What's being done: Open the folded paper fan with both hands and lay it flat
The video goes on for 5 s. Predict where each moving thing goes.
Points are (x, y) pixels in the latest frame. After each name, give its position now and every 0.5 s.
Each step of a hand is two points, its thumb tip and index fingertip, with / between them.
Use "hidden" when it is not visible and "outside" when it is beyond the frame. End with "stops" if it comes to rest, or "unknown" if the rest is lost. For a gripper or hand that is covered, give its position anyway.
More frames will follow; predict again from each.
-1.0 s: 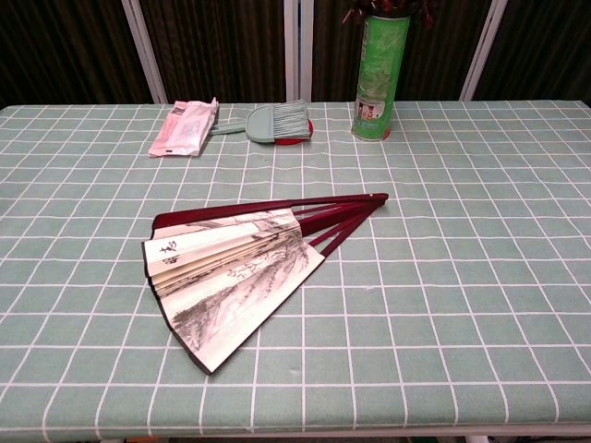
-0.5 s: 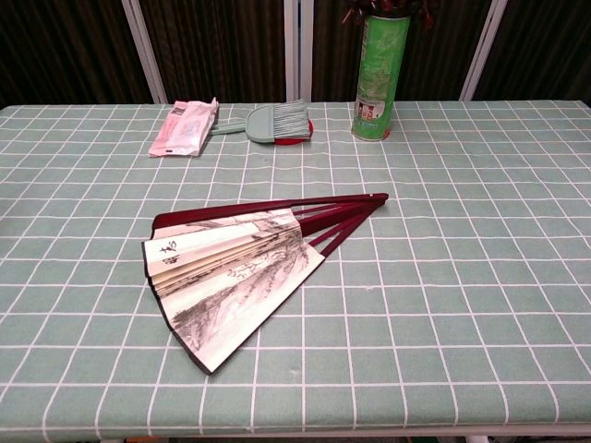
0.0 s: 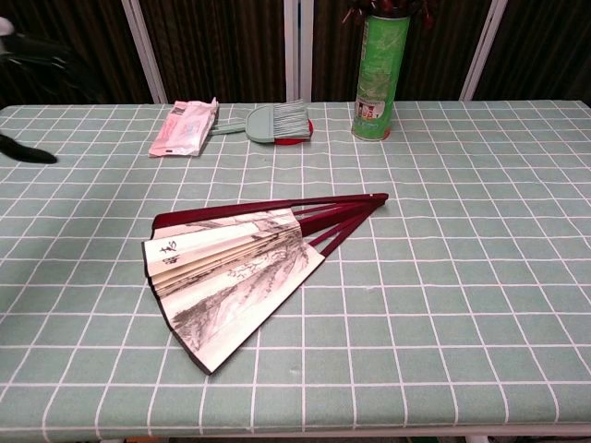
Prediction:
paper folding fan with red ribs: (240, 264) (240, 264) (240, 264) (240, 264) (242, 265) (223, 252) (146, 120) (201, 103) (214, 73) (228, 67) (252, 77)
left robot hand: (56, 160)/(102, 100) (200, 205)/(234, 167) (241, 213)/(266, 186) (260, 222)/(281, 198) (266, 222)/(282, 202) (261, 199)/(266, 181) (199, 64)/(187, 37) outside outside outside outside
right robot hand: outside outside outside outside outside outside (589, 208)/(556, 133) (444, 185)/(392, 142) (399, 128)/(375, 79) (365, 89)/(370, 49) (405, 42)/(420, 34)

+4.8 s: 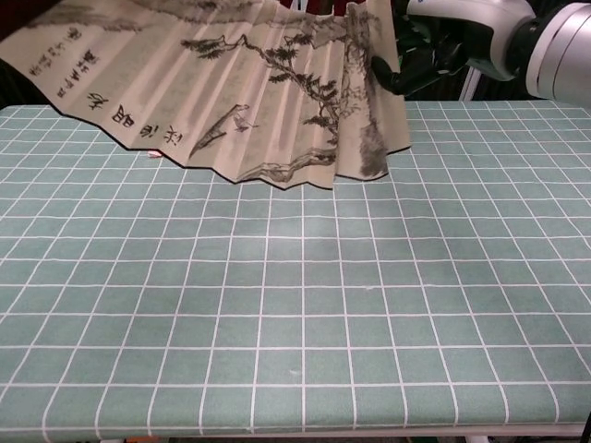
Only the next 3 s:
paper folding fan with red ribs: (236, 68) (275, 90) (291, 125) (306, 190) (317, 235) (319, 244) (319, 245)
left robot hand: outside (163, 85)/(129, 52) (189, 152)/(177, 132) (193, 226)/(241, 174) (209, 266)/(274, 183) (178, 222)/(211, 119) (103, 163)/(125, 55)
right robot hand: (374, 58)/(386, 44) (451, 18)/(471, 18) (477, 62)/(464, 46) (482, 126)/(451, 81) (508, 178)/(468, 97) (542, 198)/(505, 89) outside

